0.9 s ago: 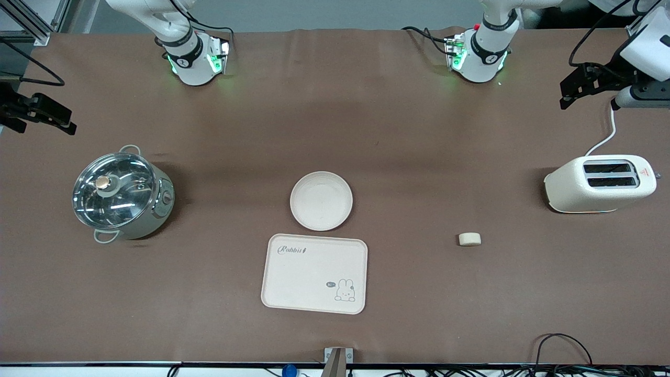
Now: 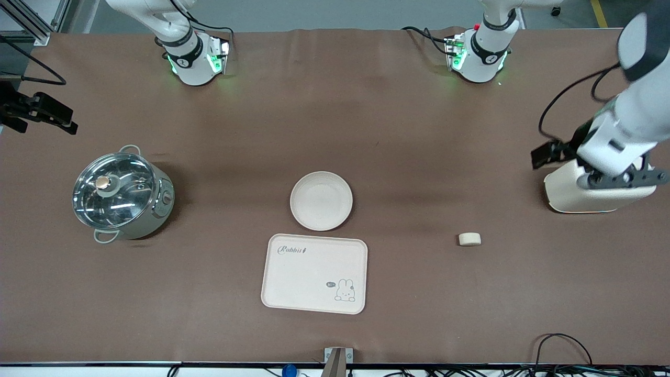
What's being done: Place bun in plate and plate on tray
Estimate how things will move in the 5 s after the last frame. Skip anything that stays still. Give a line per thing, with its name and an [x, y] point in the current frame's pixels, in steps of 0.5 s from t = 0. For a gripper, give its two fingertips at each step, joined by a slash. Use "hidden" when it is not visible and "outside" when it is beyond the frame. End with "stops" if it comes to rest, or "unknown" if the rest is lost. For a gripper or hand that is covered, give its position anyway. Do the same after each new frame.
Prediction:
small white bun: [470, 239] [470, 239] [470, 239] [470, 239] [469, 239] hidden hidden hidden hidden [313, 211] [311, 220]
robot's left gripper: [535, 167]/[575, 164] [495, 228]/[525, 215] [475, 244]/[498, 227] [462, 250]/[481, 233] [464, 247]/[475, 237] [438, 243]/[443, 237] [358, 215]/[365, 209] [320, 207]/[328, 199] [315, 216]/[333, 199] [361, 224]/[385, 205] [479, 200]/[512, 184]
robot's right gripper: [29, 129]/[75, 131] [43, 133]/[83, 134] [95, 154]/[126, 155] [147, 170]/[173, 171] [208, 178]/[232, 179] [250, 182]/[272, 183] [267, 186]/[287, 188] [276, 193]/[291, 195] [284, 196]/[295, 197] [293, 199]/[296, 199] [296, 201]/[297, 201]

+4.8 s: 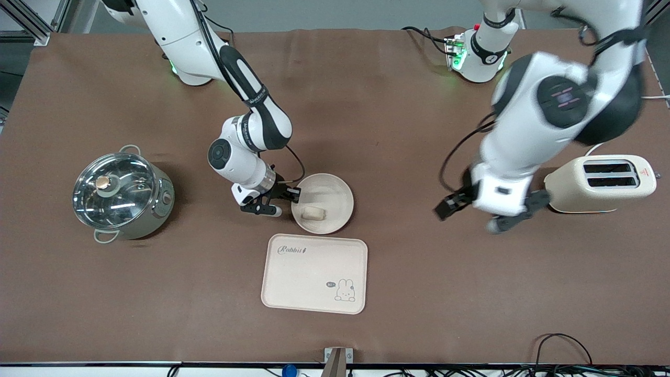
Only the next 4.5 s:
small white bun: [313, 213] [308, 234] [303, 255] [298, 276] stops
round cream plate: [322, 203] [319, 225] [315, 247] [311, 269] stops
robot's left gripper: [441, 216]/[471, 198] [545, 152]/[589, 144] [574, 121]/[622, 117] [569, 119]/[616, 116] [559, 118]/[606, 116] [557, 118]/[603, 116] stops
robot's right gripper: [295, 200]/[297, 200] [297, 203]/[298, 204] [286, 243]/[287, 243] [284, 258]/[286, 258] [284, 261]/[285, 261] [273, 262]/[288, 268] [271, 267]/[290, 274] [219, 247]/[242, 255] [90, 192]/[124, 198] [6, 147]/[52, 151]

